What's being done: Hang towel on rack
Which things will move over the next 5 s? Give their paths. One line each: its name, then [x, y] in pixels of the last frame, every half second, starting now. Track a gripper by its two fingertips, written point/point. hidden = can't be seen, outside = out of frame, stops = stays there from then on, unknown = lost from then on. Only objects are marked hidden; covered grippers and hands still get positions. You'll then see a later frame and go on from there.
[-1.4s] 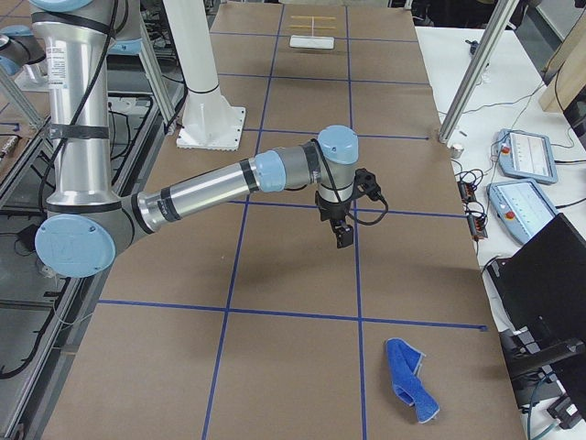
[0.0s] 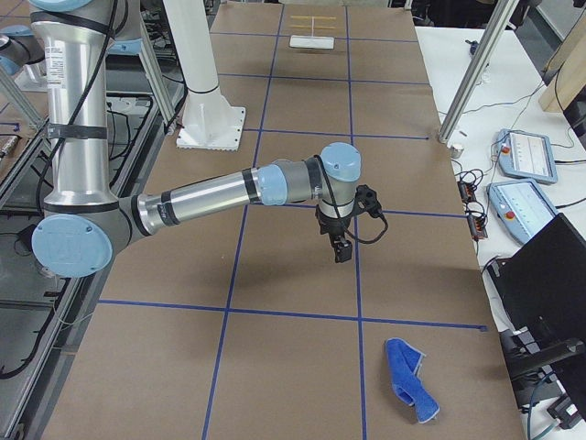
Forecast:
robot's right gripper: [325, 234]/[339, 260] [323, 236]/[337, 262] [346, 265]/[359, 293] [384, 323]/[395, 358] [393, 353]/[402, 389] [391, 363]/[400, 398] [400, 359]/[402, 393] [407, 363]/[404, 396] [411, 375]/[405, 407] [415, 382]/[402, 412] [432, 369]/[417, 398]

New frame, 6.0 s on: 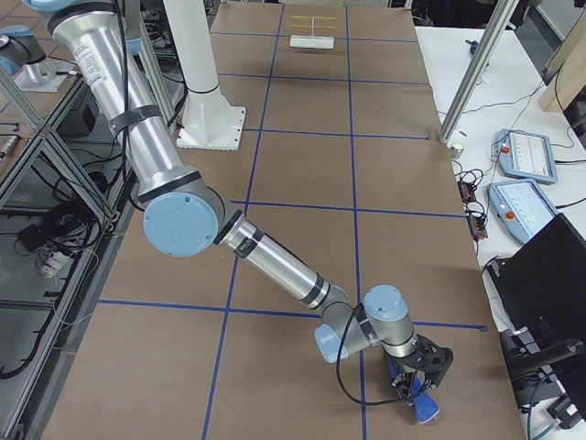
blue towel: [409, 379] [409, 379] [409, 379] [411, 380] [413, 381] [414, 382] [420, 346] [427, 303] [427, 261] [412, 219] [398, 181]
robot's left gripper: outside outside outside outside outside outside outside outside outside outside [340, 13]/[344, 9]
robot's right gripper: [427, 374]/[412, 400] [422, 377]/[406, 402] [419, 377]/[404, 400] [415, 382]/[406, 396] [413, 387]/[411, 390] [420, 378]/[419, 379] [433, 361]/[432, 362] [447, 319]/[447, 321] [433, 247]/[433, 248] [415, 198]/[415, 199] [406, 170]/[406, 171]

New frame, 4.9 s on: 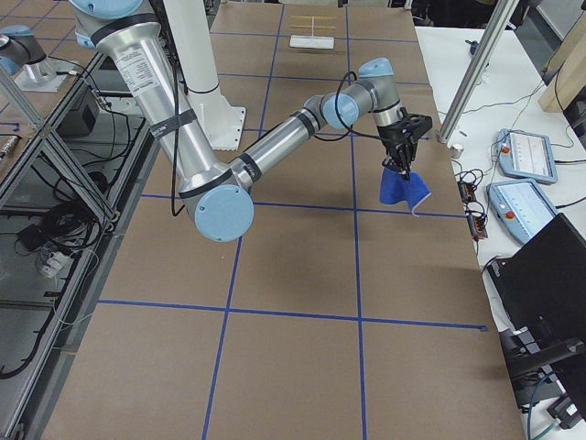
blue towel: [402, 189] [387, 161] [372, 133] [364, 119] [357, 104] [355, 100] [353, 96] [351, 91] [347, 90] [342, 89] [339, 92]
robot's left gripper: [339, 9]/[343, 6] [342, 20]/[346, 15] [343, 33]/[346, 28] [334, 53]/[344, 44] [329, 66]/[346, 56] [322, 74]/[342, 63] [317, 79]/[337, 68] [318, 82]/[339, 69] [321, 81]/[341, 68] stops
robot's right gripper: [408, 179]/[408, 179] [398, 149]/[398, 150] [376, 121]/[375, 122] [363, 104]/[362, 105] [361, 94]/[361, 95] [359, 88]/[358, 89] [358, 83]/[358, 84] [354, 82]/[353, 83] [347, 82]/[347, 82] [343, 80]/[343, 81] [343, 78]/[343, 79]

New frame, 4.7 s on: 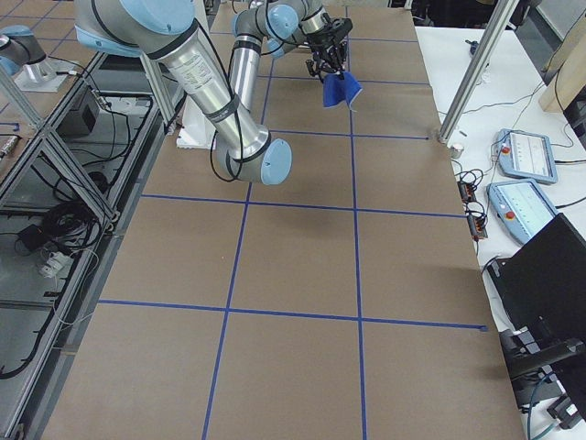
blue towel: [341, 89] [338, 95] [335, 100] [336, 103] [353, 84] [351, 63] [350, 41] [347, 22] [337, 18] [327, 15] [320, 14]
robot's left gripper: [323, 83]/[342, 70] [326, 84]/[341, 75] [333, 82]/[334, 81] [336, 82]/[336, 82] [356, 61]/[356, 61] [378, 33]/[378, 33] [372, 14]/[372, 14] [351, 7]/[351, 7] [343, 6]/[343, 6] outside outside
robot's right gripper: [343, 79]/[342, 80] [343, 78]/[343, 78] [343, 77]/[343, 78] [348, 71]/[339, 82] [348, 75]/[333, 93] [346, 84]/[333, 101] [345, 101]/[334, 117] [337, 127]/[331, 142] [336, 147]/[335, 164] [339, 152]/[338, 169] [340, 153]/[339, 171]

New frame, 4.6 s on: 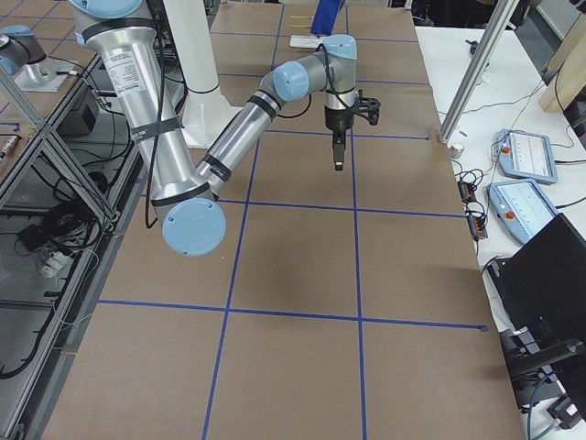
blue towel: [326, 15] [320, 14] [314, 14] [312, 19] [311, 23] stops
robot's left gripper: outside outside outside [312, 1]/[312, 1] [311, 2]/[312, 3] [310, 1]/[313, 3] outside outside outside outside outside
robot's right gripper: [339, 152]/[339, 170] [340, 153]/[339, 171] [340, 154]/[339, 172] [341, 152]/[340, 170] [342, 151]/[341, 169] [344, 151]/[343, 169] [348, 153]/[347, 172] [356, 166]/[356, 186] [360, 192]/[364, 216] [337, 225]/[342, 253] [325, 228]/[331, 257]

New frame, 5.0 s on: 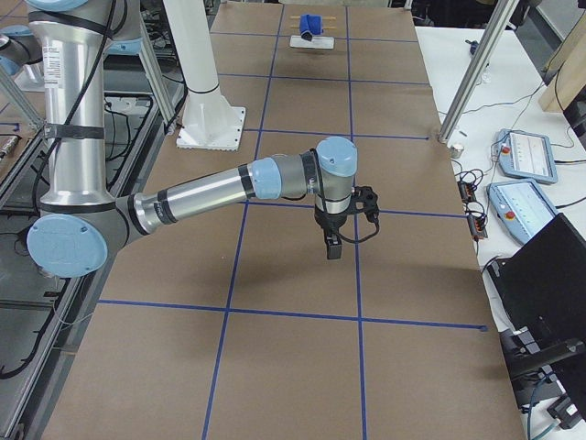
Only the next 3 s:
robot's right gripper: [325, 228]/[331, 257] [325, 228]/[333, 254] [328, 225]/[337, 251] [328, 221]/[337, 247] [327, 219]/[335, 245] [324, 214]/[331, 241] [333, 208]/[340, 237]

